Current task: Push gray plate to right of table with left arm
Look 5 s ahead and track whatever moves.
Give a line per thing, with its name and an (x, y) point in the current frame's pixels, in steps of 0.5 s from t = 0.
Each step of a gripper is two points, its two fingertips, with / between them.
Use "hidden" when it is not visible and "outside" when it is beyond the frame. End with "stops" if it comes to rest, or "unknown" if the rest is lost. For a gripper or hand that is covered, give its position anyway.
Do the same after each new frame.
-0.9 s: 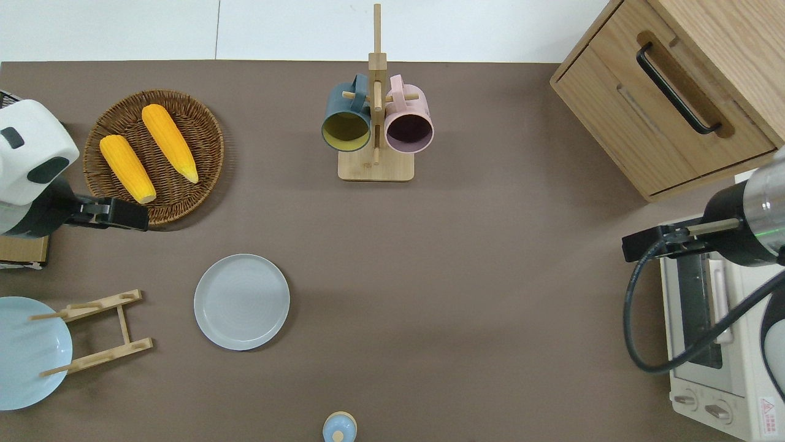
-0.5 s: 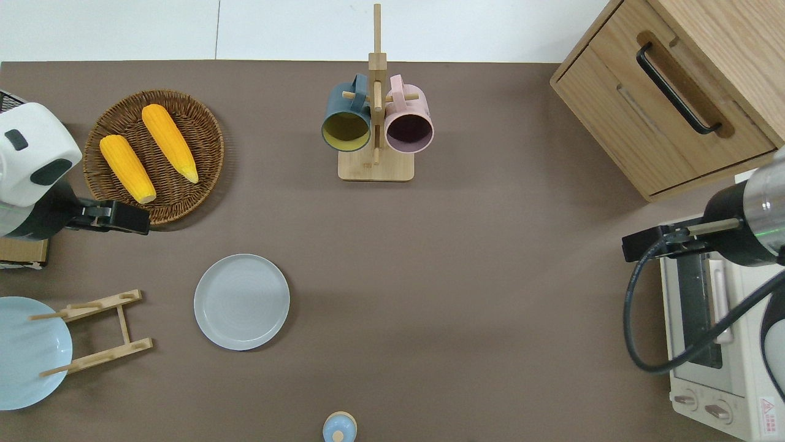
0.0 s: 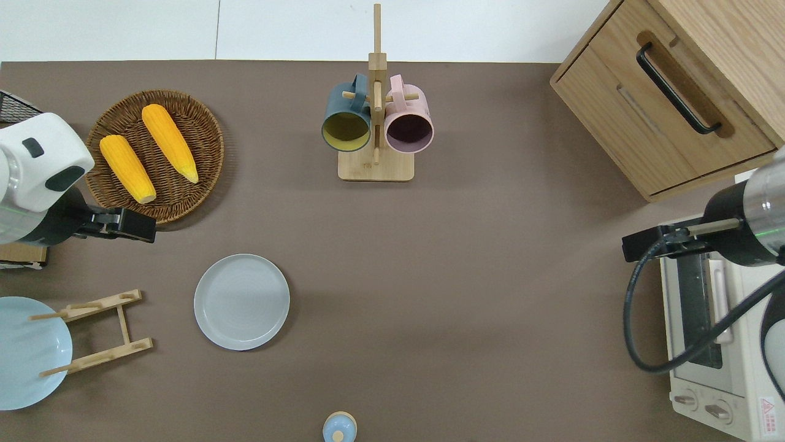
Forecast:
gray plate: (242, 302) (242, 302) (242, 302) (242, 302) (242, 302) (242, 302) (238, 304) (238, 304) (259, 302) (299, 300) (343, 297)
robot's left gripper: (151, 235)/(88, 231) (164, 248)/(104, 245) (182, 269)/(128, 267) (200, 291)/(153, 290) (210, 304)/(166, 304) (213, 305)/(170, 305) (200, 304)/(191, 304) (197, 302)/(195, 302) (216, 300)/(215, 300) (253, 299)/(252, 299) (299, 297)/(297, 297)

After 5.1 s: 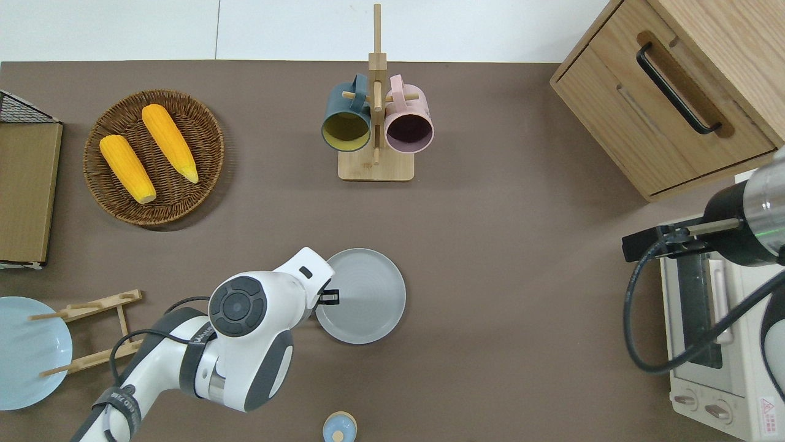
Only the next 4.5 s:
gray plate: (359, 296) (410, 293) (454, 291) (485, 292) (493, 293) (501, 294) stops
robot's left gripper: (315, 297)/(314, 297) (369, 295)/(368, 295) (412, 293)/(410, 294) (446, 298)/(444, 298) (466, 297)/(454, 299) (464, 281)/(420, 286) (422, 272)/(376, 275) (366, 264)/(317, 266) (275, 253)/(223, 250) (220, 237)/(161, 233)

